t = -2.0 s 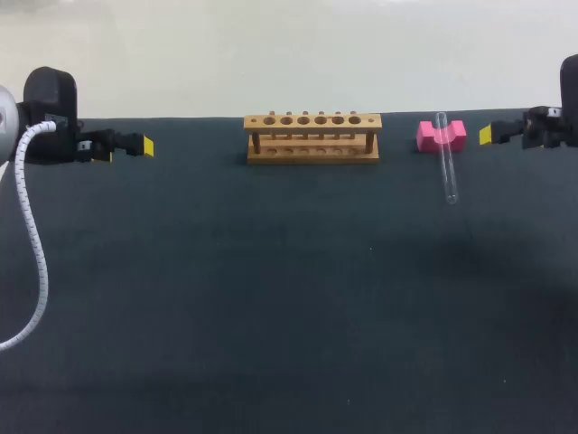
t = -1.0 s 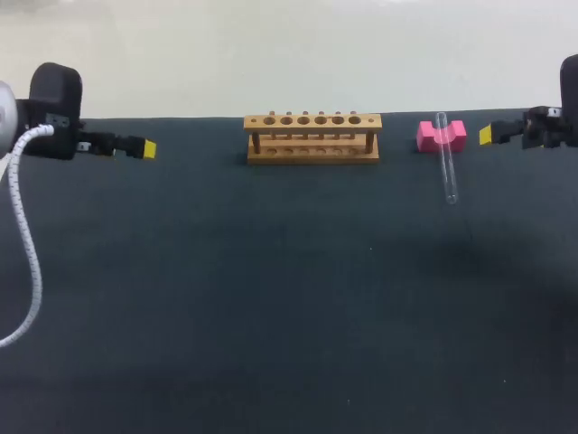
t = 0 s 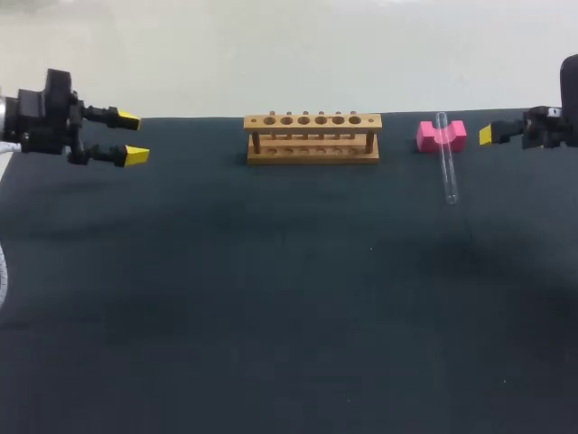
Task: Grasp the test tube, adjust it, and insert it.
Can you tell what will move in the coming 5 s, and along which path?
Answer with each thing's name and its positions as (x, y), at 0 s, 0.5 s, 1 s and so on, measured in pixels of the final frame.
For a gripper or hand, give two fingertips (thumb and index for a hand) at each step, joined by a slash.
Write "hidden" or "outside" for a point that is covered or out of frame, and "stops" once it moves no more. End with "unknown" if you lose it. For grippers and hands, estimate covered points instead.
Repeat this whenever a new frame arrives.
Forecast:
robot's left gripper: (139, 126)/(147, 156) (179, 123)/(184, 154) (192, 123)/(195, 153) stops
robot's right gripper: (482, 141)/(522, 144) (482, 141)/(522, 144) (482, 141)/(522, 144) (482, 141)/(522, 144) (467, 135)/(512, 136) (445, 130)/(494, 134) (442, 126)/(489, 144) (436, 120)/(484, 136) (432, 143)/(480, 141) (441, 148)/(489, 145) (437, 147)/(486, 138)

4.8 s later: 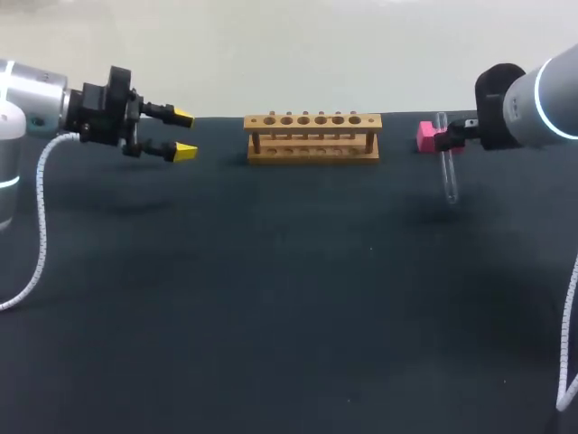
robot's right gripper: (440, 148)/(488, 144) (434, 150)/(483, 135) (433, 146)/(482, 137) (432, 152)/(480, 147) (427, 157)/(473, 154) (428, 159)/(472, 158) (425, 159)/(468, 158) (432, 162)/(457, 161) (439, 161)/(449, 161) (444, 156)/(454, 157) (442, 148)/(453, 149)

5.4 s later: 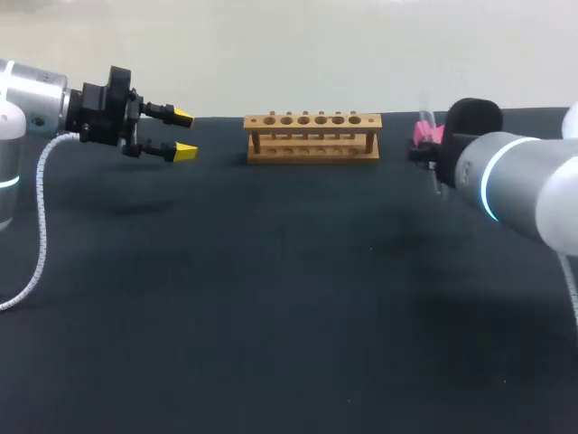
clear glass test tube: (432, 148) (387, 141) (367, 140) (347, 140) (340, 140) (340, 141) (339, 142) (339, 142) (344, 136) (358, 124) (373, 122)
robot's right gripper: (421, 149)/(432, 150) (376, 146)/(388, 147) (346, 146)/(357, 148) (334, 143)/(345, 145) (333, 146)/(344, 148) (330, 151)/(340, 152) (329, 152)/(339, 153) (330, 155)/(341, 156) (335, 149)/(345, 151) (349, 136)/(360, 137) (363, 132)/(375, 134)

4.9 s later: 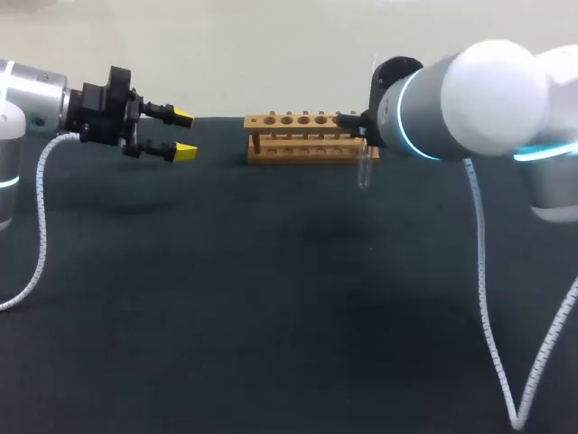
clear glass test tube: (371, 122) (379, 120) (380, 121) (380, 121) (379, 124) (380, 125) (378, 126) (366, 131) (353, 135) (347, 136) (341, 138)
human hand: outside outside outside (462, 90)/(434, 67) (406, 105)/(377, 85) (415, 107)/(384, 85) outside outside outside outside outside
robot's right gripper: (360, 133)/(372, 135) (368, 130)/(380, 132) (369, 131)/(381, 133) (368, 131)/(381, 133) (368, 132)/(381, 133) (368, 131)/(381, 133) (368, 134)/(380, 135) (356, 141)/(368, 141) (344, 145)/(356, 144) (338, 149)/(349, 148) (337, 151)/(348, 150)

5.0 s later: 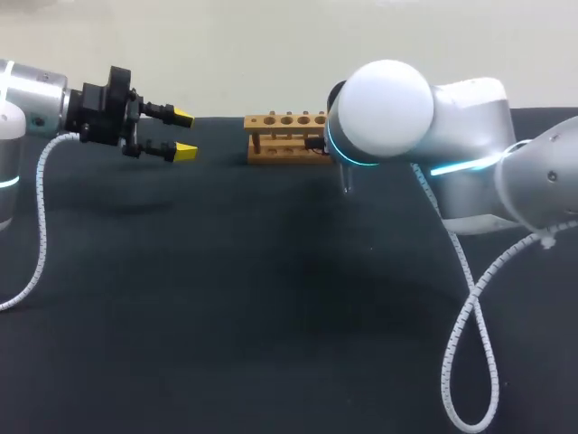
clear glass test tube: (341, 138) (341, 141) (340, 144) (340, 142) (341, 131) (343, 118) (350, 115) (358, 112) (358, 112) (364, 102) (366, 86)
robot's right gripper: (337, 151)/(348, 150) (336, 154)/(347, 154) (335, 158)/(346, 158) (335, 158)/(346, 159) (330, 144)/(342, 145) (334, 126)/(346, 128) (343, 124)/(356, 126) (348, 122)/(361, 125) (348, 123)/(361, 125) (353, 110)/(366, 112) (357, 84)/(370, 86)

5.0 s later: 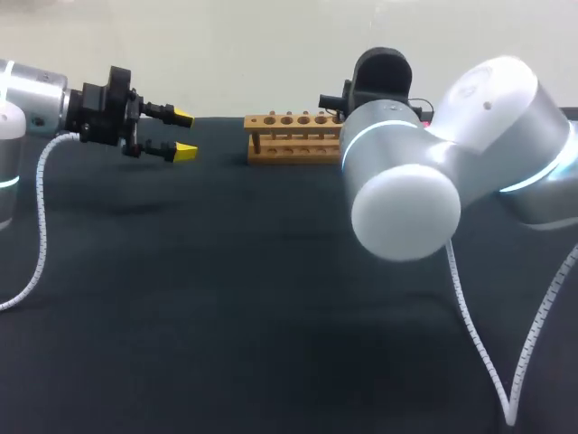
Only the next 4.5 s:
clear glass test tube: (366, 86) (359, 73) (348, 68) (343, 69) (345, 74) (346, 79) (344, 88) (341, 96) (340, 100) (341, 101)
robot's right gripper: (357, 84)/(370, 86) (352, 65)/(365, 67) (340, 60)/(352, 61) (335, 62)/(347, 62) (338, 69)/(350, 69) (339, 75)/(351, 75) (338, 85)/(349, 85) (334, 94)/(345, 94) (335, 99)/(346, 99) (334, 104)/(345, 104)

